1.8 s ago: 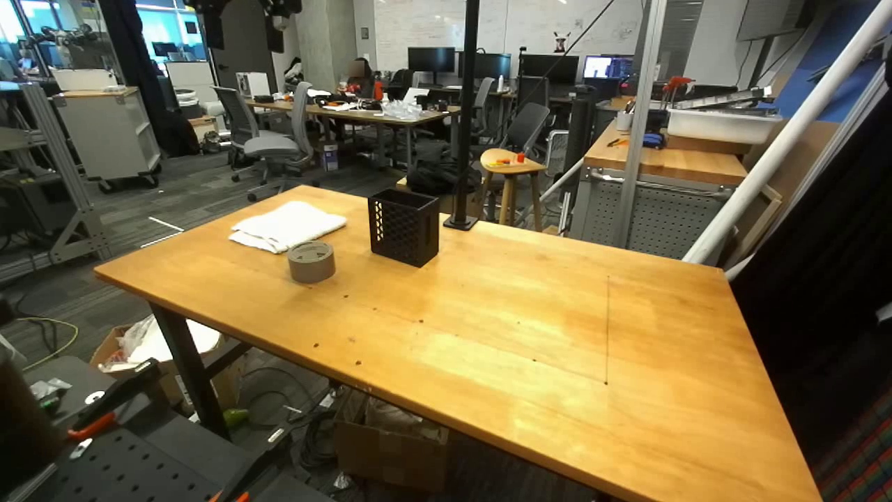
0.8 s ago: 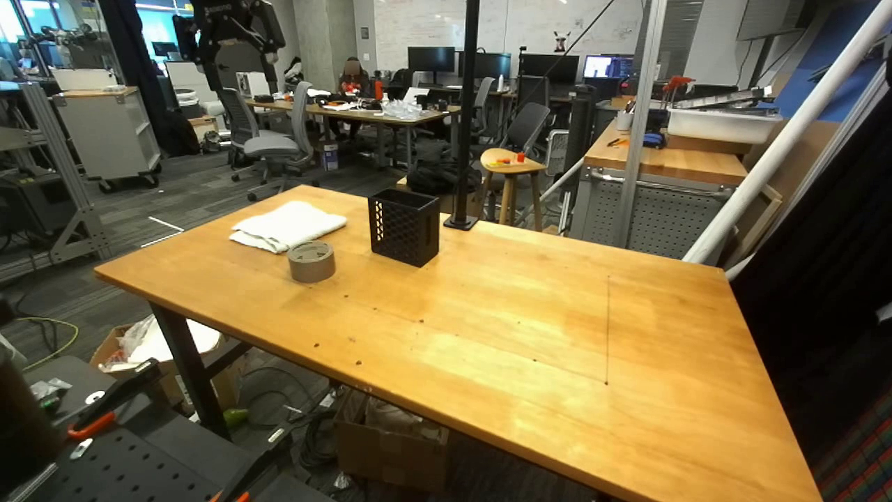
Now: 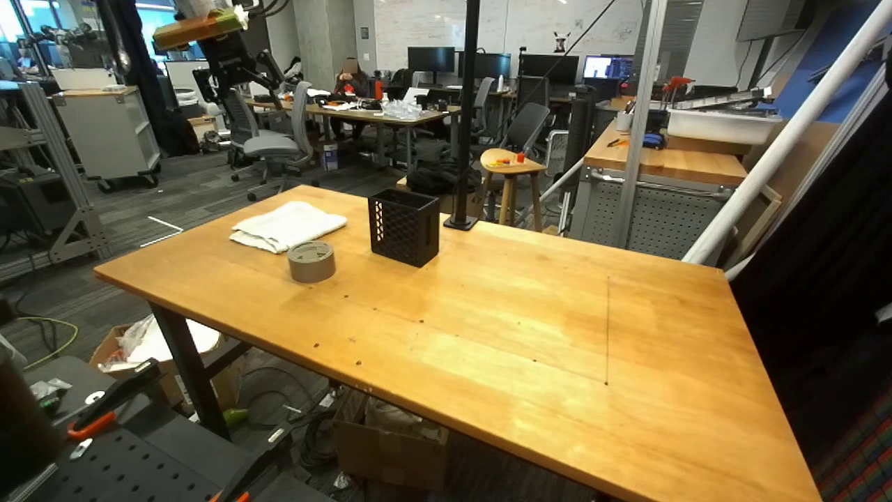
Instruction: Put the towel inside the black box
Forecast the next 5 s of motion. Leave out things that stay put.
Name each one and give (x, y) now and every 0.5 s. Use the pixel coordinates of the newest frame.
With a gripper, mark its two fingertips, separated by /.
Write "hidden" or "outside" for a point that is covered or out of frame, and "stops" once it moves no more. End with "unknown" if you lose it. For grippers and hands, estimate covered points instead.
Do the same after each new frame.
white towel: (287, 226) (287, 226) (287, 226) (287, 227) (283, 228) (279, 223) (283, 203) (303, 167) (335, 146) (367, 149) (374, 171)
gripper: (280, 108)/(239, 120) (299, 148)/(262, 157) (310, 186)/(274, 193) (304, 224)/(268, 225) (294, 233)/(269, 231) (279, 228)/(274, 228) (286, 197)/(284, 197) (312, 159)/(311, 159) (348, 134)/(347, 134) (384, 143)/(382, 143) (391, 166)/(390, 166)

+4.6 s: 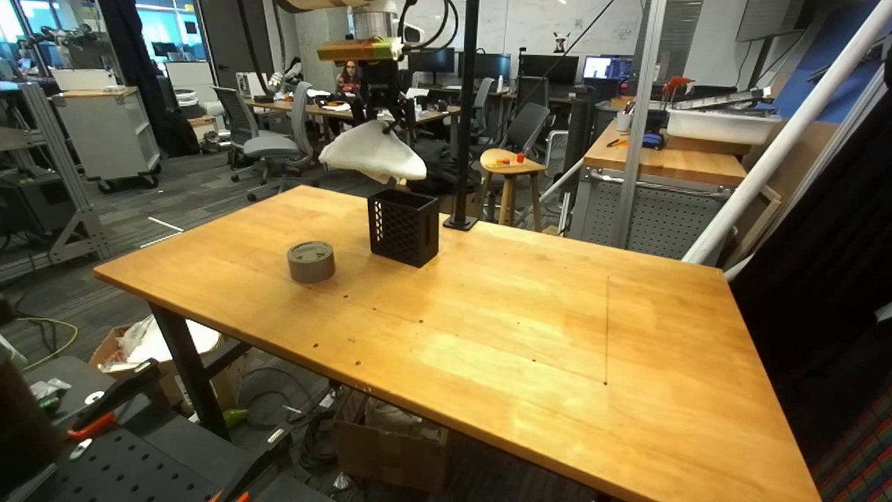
white towel: (374, 153) (374, 175) (370, 198) (373, 203) (376, 205) (378, 206) (381, 208) (381, 208) (380, 208) (374, 209) (366, 209)
gripper: (388, 148)/(387, 148) (390, 170)/(388, 170) (374, 195)/(372, 195) (374, 202)/(373, 201) (388, 189)/(369, 183) (401, 168)/(367, 161) (385, 165)/(374, 163) (388, 168)/(387, 168) (393, 184)/(391, 184) (399, 213)/(398, 213) (386, 227)/(385, 226)

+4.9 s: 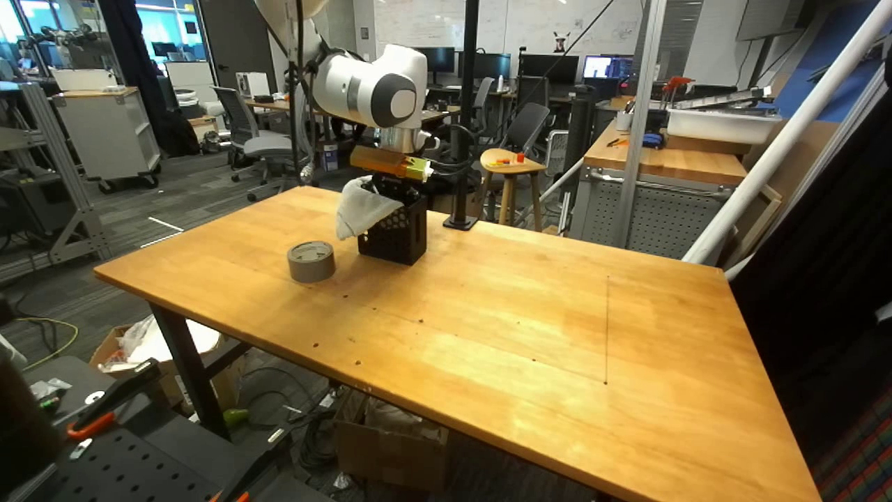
white towel: (368, 209) (362, 208) (357, 208) (357, 206) (357, 206) (357, 206) (359, 206) (362, 205) (365, 205) (373, 206) (387, 205)
gripper: (389, 228)/(388, 228) (380, 224)/(379, 223) (371, 196)/(369, 196) (349, 170)/(348, 170) (331, 174)/(330, 173) (338, 180)/(336, 180) (348, 184)/(347, 183) (354, 189)/(353, 189) (360, 185)/(358, 184) (367, 187)/(366, 187) (388, 184)/(387, 184)

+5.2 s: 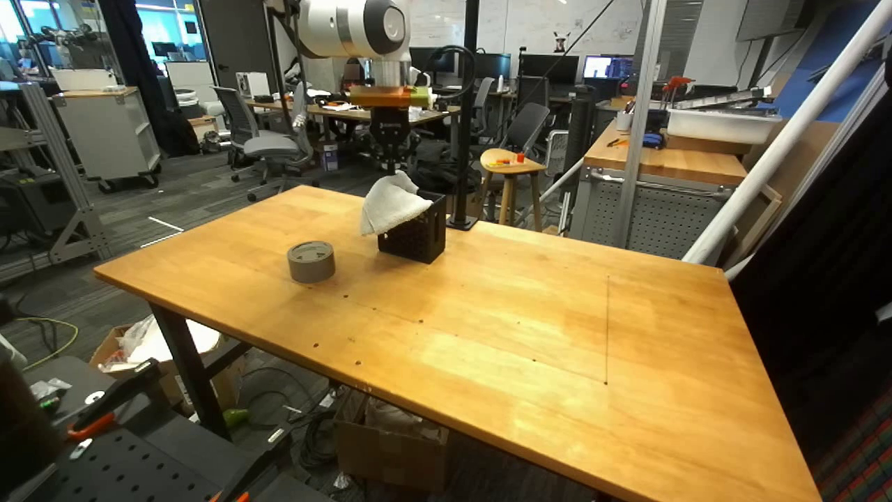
gripper: (395, 181)/(393, 181) (398, 184)/(396, 184) (408, 196)/(406, 196) (408, 211)/(406, 211) (406, 216)/(404, 216) (405, 214)/(404, 213) (398, 188)/(397, 188) (361, 187)/(360, 187) (350, 210)/(348, 210) (368, 219)/(366, 219) (370, 236)/(369, 236)

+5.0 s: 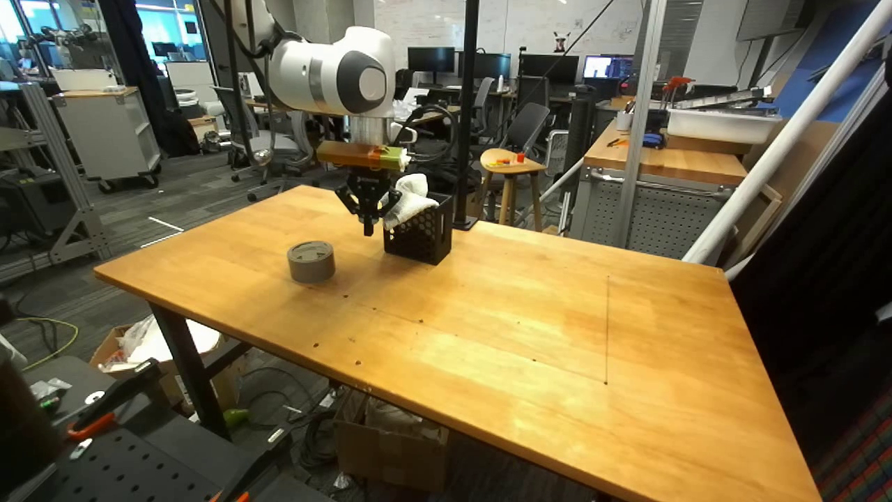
gripper: (370, 236)/(369, 236) (388, 215)/(386, 215) (402, 187)/(400, 188) (388, 192)/(387, 192) (391, 184)/(390, 185) (400, 184)/(398, 185) (409, 176)/(407, 176) (409, 188)/(407, 189) (409, 193)/(407, 194) (411, 191)/(410, 192) (417, 193)/(415, 194)

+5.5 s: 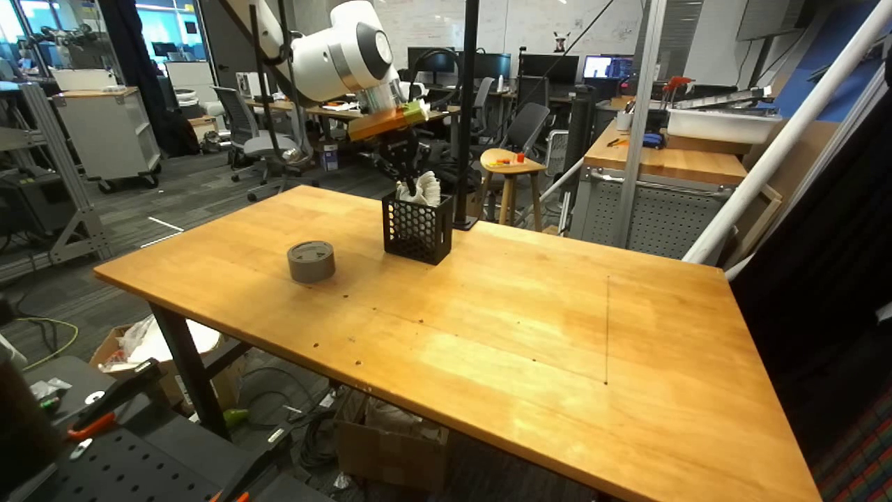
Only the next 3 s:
white towel: (418, 205) (408, 214) (398, 222) (393, 226) stops
black perforated box: (417, 227) (407, 225) (398, 223) (393, 222) stops
gripper: (417, 195)/(416, 196) (414, 208)/(412, 208) (404, 220)/(403, 221) (392, 228)/(390, 228) (388, 222)/(387, 222) (378, 191)/(376, 191) (372, 181)/(359, 181)

